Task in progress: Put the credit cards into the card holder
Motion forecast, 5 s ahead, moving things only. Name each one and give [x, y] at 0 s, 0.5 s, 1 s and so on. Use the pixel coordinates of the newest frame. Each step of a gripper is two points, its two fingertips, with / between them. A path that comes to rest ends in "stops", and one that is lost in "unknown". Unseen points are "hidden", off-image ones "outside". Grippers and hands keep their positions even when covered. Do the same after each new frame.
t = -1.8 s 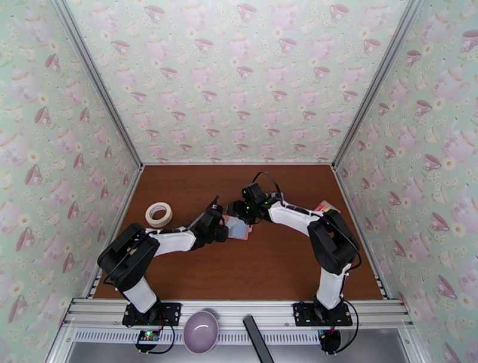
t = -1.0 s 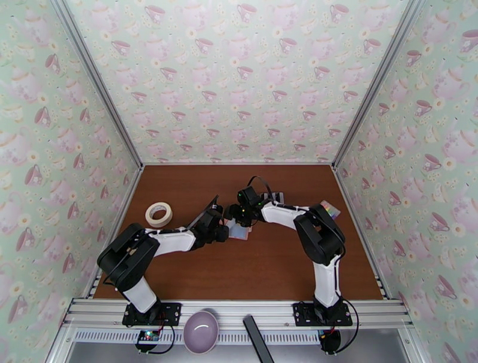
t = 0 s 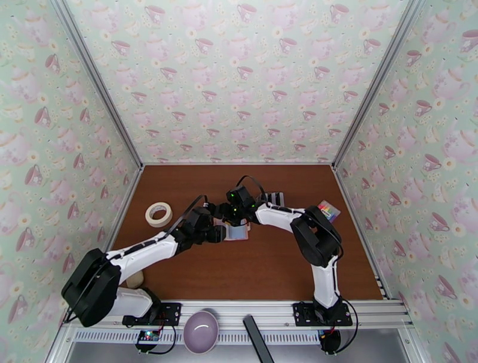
right gripper: [216, 217]/[217, 211] [215, 217]/[216, 211] [238, 201]/[239, 194] [264, 201]/[265, 195] [273, 202]/[274, 196] stops

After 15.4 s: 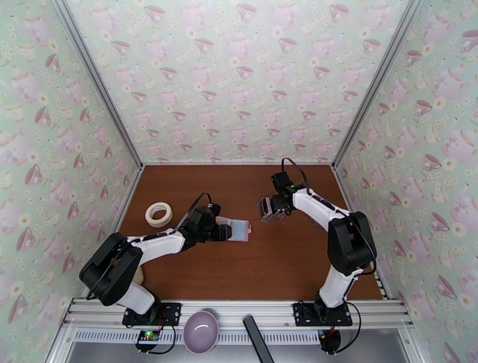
black credit card: hidden hidden hidden hidden hidden hidden hidden [269, 198] [254, 209] [238, 220] [232, 225]
left gripper: [231, 229]/[231, 236] [231, 229]/[231, 236] [232, 229]/[232, 236] [232, 229]/[232, 236] [232, 229]/[232, 236] [230, 226]/[230, 233] [228, 224]/[228, 231] [224, 221]/[224, 227] [222, 223]/[222, 229] [219, 225]/[219, 230] [218, 226]/[218, 231]
right gripper: [275, 208]/[274, 202] [274, 208]/[274, 202] [273, 208]/[272, 201] [273, 208]/[272, 201] [274, 205]/[273, 199] [275, 202]/[275, 197] [276, 199]/[276, 195] [270, 202]/[270, 198] [255, 214]/[255, 210] [240, 225]/[240, 222] [235, 230]/[235, 227]

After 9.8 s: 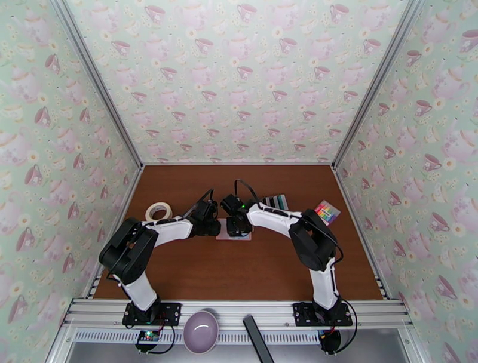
right gripper: [231, 230]/[231, 227] [232, 230]/[232, 226] [230, 229]/[231, 225] [228, 228]/[229, 223] [226, 227]/[227, 221] [226, 227]/[227, 221] [225, 225]/[225, 219] [228, 219]/[228, 213] [235, 211]/[235, 204] [269, 204]/[270, 197] [279, 205]/[279, 197]

